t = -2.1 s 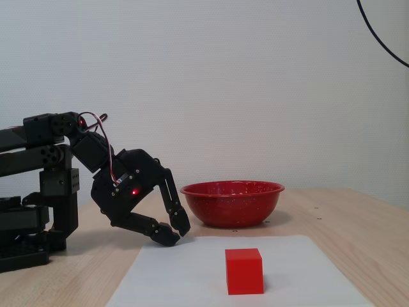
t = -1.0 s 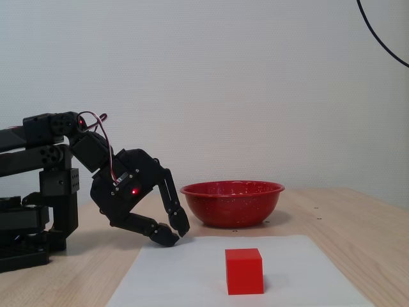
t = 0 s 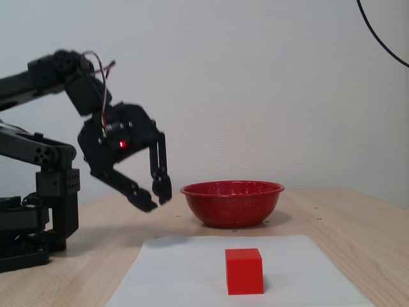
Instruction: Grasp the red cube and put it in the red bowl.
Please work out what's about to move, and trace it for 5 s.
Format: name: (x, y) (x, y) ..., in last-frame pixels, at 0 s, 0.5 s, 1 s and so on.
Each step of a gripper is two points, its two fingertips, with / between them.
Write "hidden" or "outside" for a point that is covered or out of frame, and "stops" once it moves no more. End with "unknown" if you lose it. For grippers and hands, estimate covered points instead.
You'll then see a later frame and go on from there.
black robot gripper: (154, 209)/(162, 204) (153, 177)/(161, 175) (179, 162)/(188, 160) (199, 168)/(217, 164) (200, 194)/(252, 184) (185, 221)/(278, 207) (191, 244)/(286, 234) (200, 262)/(296, 253) (210, 276)/(304, 265) (212, 281)/(306, 270) (214, 283)/(306, 272)

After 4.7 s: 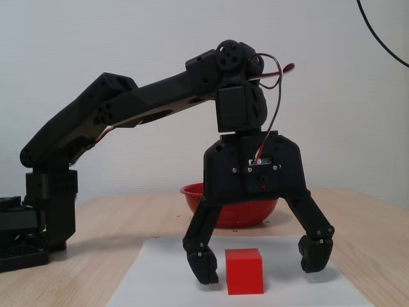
red cube: (244, 271) (244, 271) (263, 269) (259, 260) (255, 222) (256, 170) (246, 143) (230, 138) hidden hidden hidden
black robot gripper: (213, 283)/(307, 272) (214, 283)/(305, 272) (243, 284)/(286, 279) (238, 273)/(282, 267) (235, 235)/(277, 228) (240, 184)/(274, 173) (235, 156)/(262, 143) (219, 152)/(242, 139) (204, 161)/(229, 149) (201, 161)/(221, 152) (212, 153)/(221, 148)

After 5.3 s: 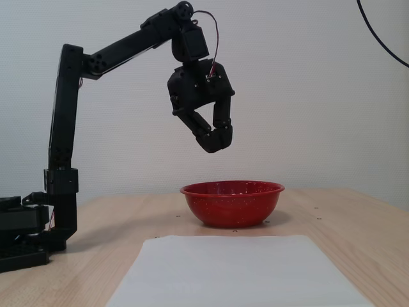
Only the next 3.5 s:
black robot gripper: (217, 150)/(221, 148) (214, 168)/(219, 163) (212, 185)/(217, 179) (209, 208)/(215, 199) (202, 219)/(208, 211) (180, 241)/(186, 234) (177, 242)/(183, 236) (176, 242)/(182, 236)

